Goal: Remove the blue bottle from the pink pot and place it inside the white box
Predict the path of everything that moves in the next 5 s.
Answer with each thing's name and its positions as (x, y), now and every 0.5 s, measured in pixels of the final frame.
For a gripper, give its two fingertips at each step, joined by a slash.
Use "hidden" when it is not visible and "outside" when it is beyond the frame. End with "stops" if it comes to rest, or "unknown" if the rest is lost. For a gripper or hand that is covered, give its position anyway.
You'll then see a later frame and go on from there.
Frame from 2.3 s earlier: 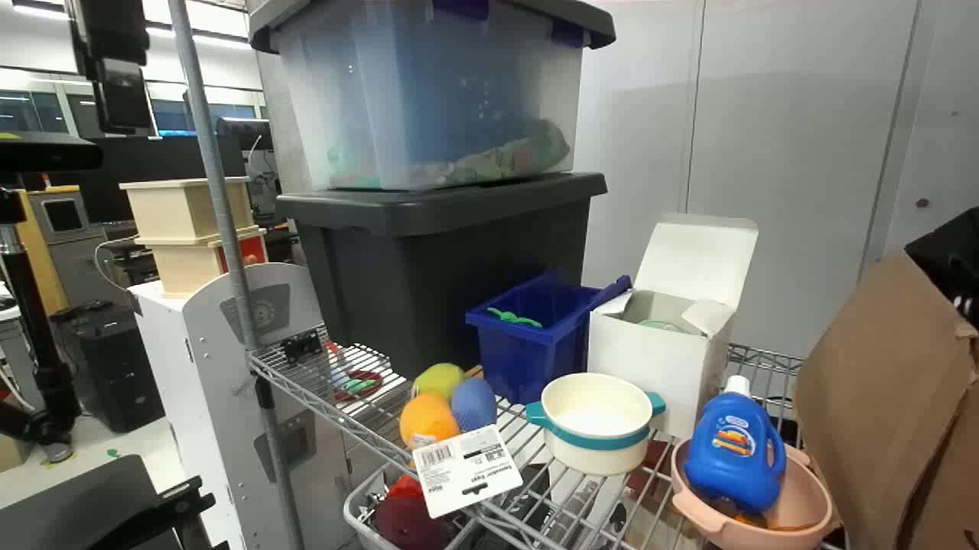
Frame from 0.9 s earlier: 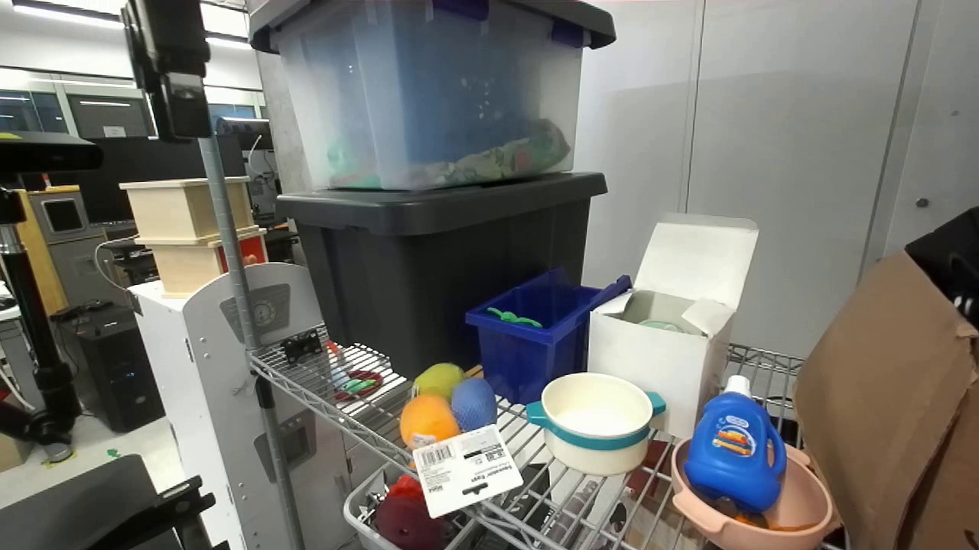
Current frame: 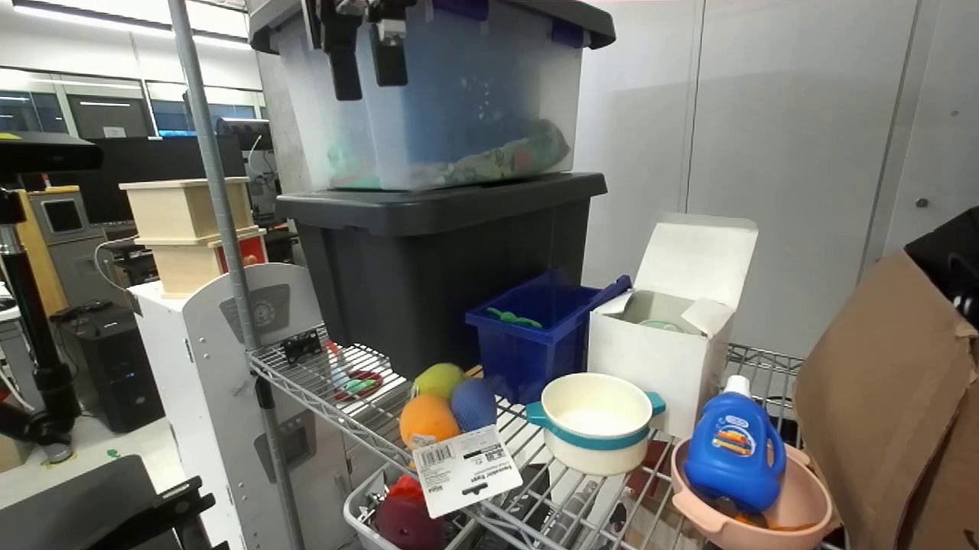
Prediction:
gripper: (391, 85)/(351, 98) (434, 84)/(384, 99) (434, 85)/(384, 100) (437, 109)/(387, 119) (459, 169)/(409, 168) (515, 222)/(457, 213) (577, 256)/(509, 242) (658, 301)/(578, 280) (717, 349)/(629, 322) (756, 361)/(662, 334) (789, 387)/(691, 357)

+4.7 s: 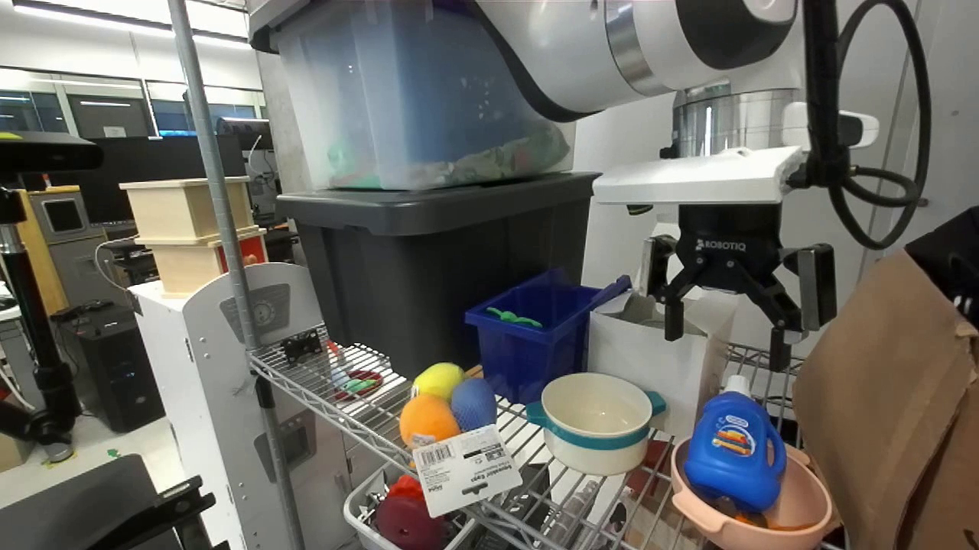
gripper: (772, 366)/(675, 339) (791, 397)/(693, 366) (810, 426)/(703, 390) (785, 442)/(679, 403) (790, 437)/(682, 398) (808, 463)/(692, 419) (789, 466)/(680, 423) (765, 448)/(663, 409) (776, 444)/(671, 406) (775, 445)/(670, 406) (768, 444)/(665, 406)

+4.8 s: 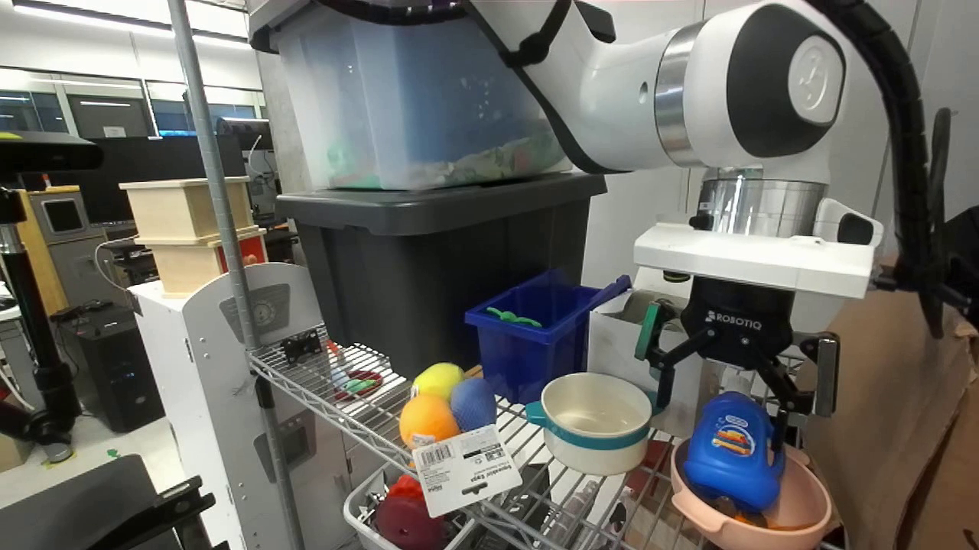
blue detergent bottle: (736, 448) (736, 448) (736, 448) (737, 447) (738, 446) (744, 442) (745, 401) (734, 345) (701, 303) (654, 271) (641, 258)
gripper: (770, 445)/(666, 406) (771, 447)/(667, 409) (781, 469)/(676, 427) (780, 479)/(676, 436) (763, 474)/(691, 444) (776, 474)/(703, 444) (778, 432)/(707, 407) (765, 363)/(697, 345) (728, 327)/(666, 310) (677, 288)/(623, 275) (660, 275)/(609, 263)

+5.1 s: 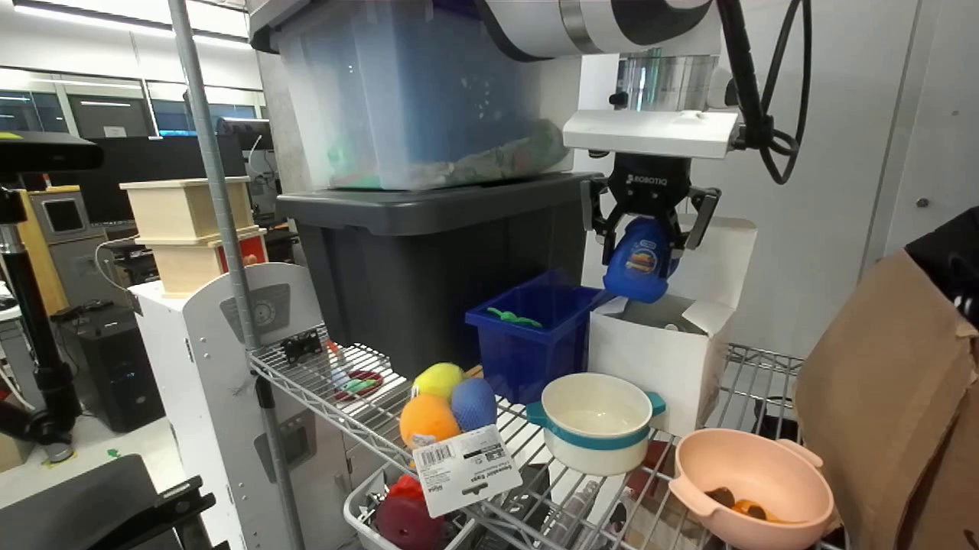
blue detergent bottle: (639, 257) (648, 262) (663, 276) (672, 289) (667, 299) (662, 310) stops
gripper: (660, 274)/(609, 263) (667, 278)/(618, 267) (673, 285)/(625, 274) (696, 258)/(627, 246) (709, 239)/(638, 229) (712, 231)/(636, 220) (692, 179)/(608, 175) (650, 157)/(558, 154) (587, 133)/(489, 134) (533, 125)/(435, 127) (469, 103)/(378, 108)

